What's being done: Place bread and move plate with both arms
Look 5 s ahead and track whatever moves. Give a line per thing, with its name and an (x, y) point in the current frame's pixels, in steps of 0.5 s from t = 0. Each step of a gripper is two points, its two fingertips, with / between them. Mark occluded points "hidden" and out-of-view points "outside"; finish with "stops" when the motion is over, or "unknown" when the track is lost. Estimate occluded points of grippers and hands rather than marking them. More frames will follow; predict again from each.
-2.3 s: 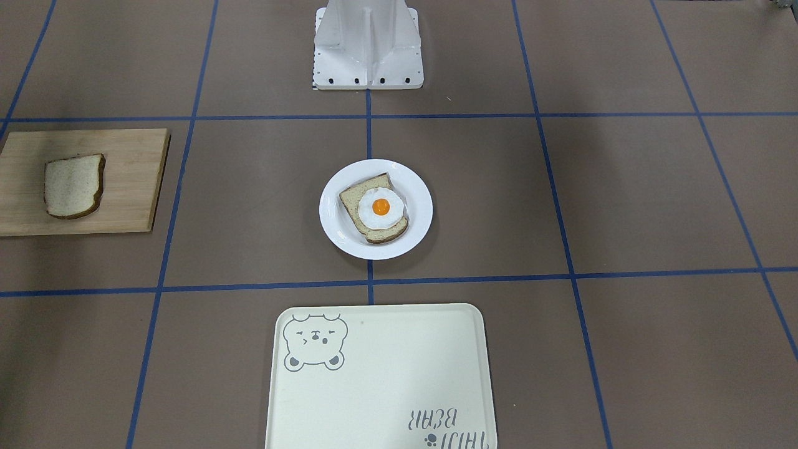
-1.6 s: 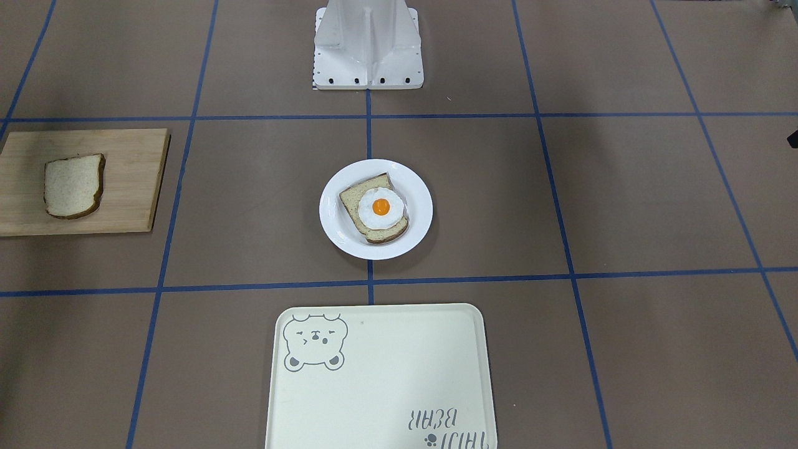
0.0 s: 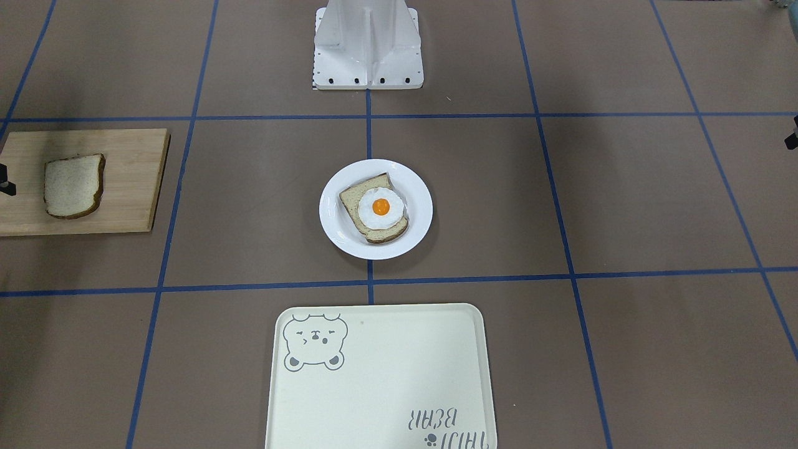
plain bread slice: (74, 186) (74, 186) (74, 186) (74, 186) (75, 185) (77, 185) (88, 184) (122, 193) (162, 206) (226, 201) (298, 193)
robot's right gripper: (13, 191)/outside (33, 193)/outside (47, 183)/(7, 197) (53, 185)/(19, 197) (57, 187)/(35, 196) (50, 191)/(48, 191) (55, 187)/(55, 187) (70, 180)/(70, 180) (118, 198)/(118, 199) (252, 190)/(251, 190) (341, 171)/(341, 171)

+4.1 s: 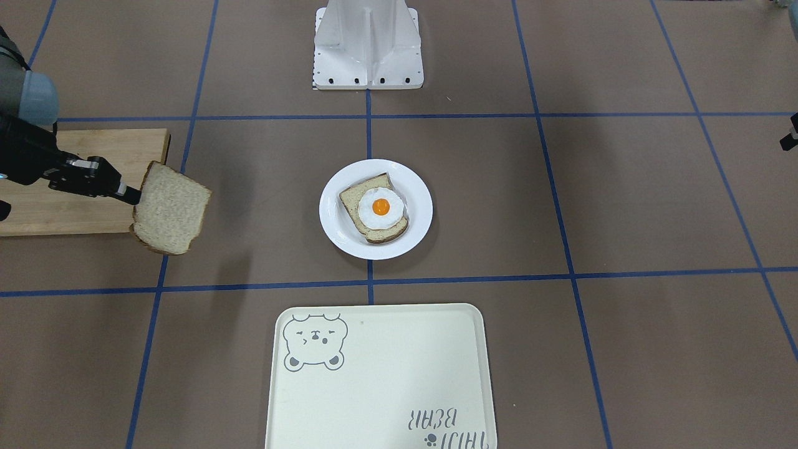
plain bread slice: (171, 208) (242, 199) (313, 191) (373, 185) (373, 192) (373, 200) (373, 207) stops
robot's left gripper: outside/(784, 144) outside/(784, 143) outside/(784, 143) outside/(783, 142) outside/(782, 141) outside/(782, 140) outside/(778, 151) (705, 180)/(666, 178) (520, 190)/(484, 190) (454, 197)/(426, 196) (437, 200)/(414, 197)
robot's right gripper: (138, 199)/(138, 199) (288, 185)/(287, 185) (341, 170)/(341, 170) (357, 177)/(357, 177) (360, 191)/(359, 191) (357, 197)/(355, 198) (359, 188)/(329, 209) (281, 214)/(241, 231) (168, 242)/(126, 253) (102, 244)/(59, 255) (100, 239)/(57, 251)

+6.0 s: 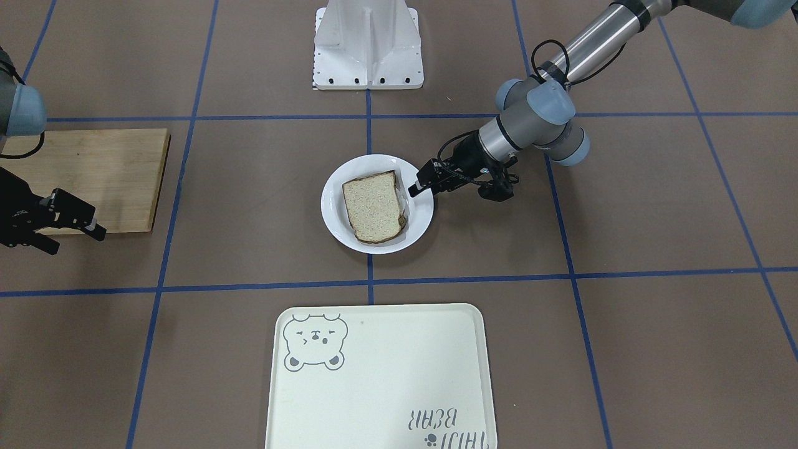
plain bread slice: (373, 207) (369, 207) (366, 214) (366, 245) (370, 317) (376, 366) (384, 387) stops
white round plate: (378, 205) (375, 203) (372, 209) (370, 239) (371, 308) (375, 356) (382, 377) stops
bread slice with egg topping: (375, 205) (372, 203) (370, 208) (368, 237) (369, 306) (372, 353) (379, 374) stops
fried egg: (382, 205) (379, 203) (376, 208) (376, 237) (377, 305) (381, 351) (387, 370) stops
robot's left gripper: (421, 199)/(407, 196) (412, 194)/(408, 193) (408, 190)/(407, 189) (411, 209)/(410, 209) (408, 271)/(407, 271) (395, 319)/(395, 320) (397, 330)/(397, 332) (406, 297)/(401, 306) (439, 257)/(433, 266) (513, 249)/(494, 251) (652, 254)/(610, 255)
robot's right gripper: (102, 236)/(59, 249) (100, 235)/(57, 248) (94, 236)/(51, 248) (75, 227)/(31, 238) (59, 208)/(16, 218) (55, 200)/(13, 210) (55, 199)/(12, 209) (56, 199)/(13, 209) (51, 199)/(8, 209) (32, 205)/outside outside

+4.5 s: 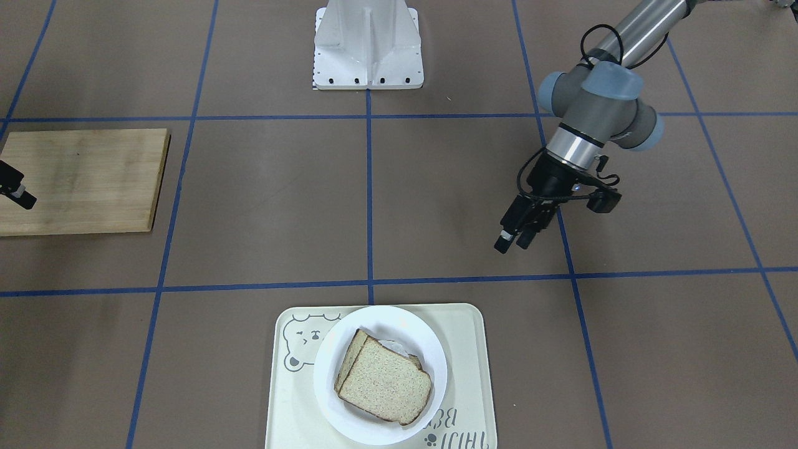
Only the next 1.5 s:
robot's left gripper: (521, 249)/(501, 251) (663, 255)/(619, 254) (787, 228)/(733, 220) outside/(775, 181)
robot's right gripper: (30, 206)/outside outside outside outside

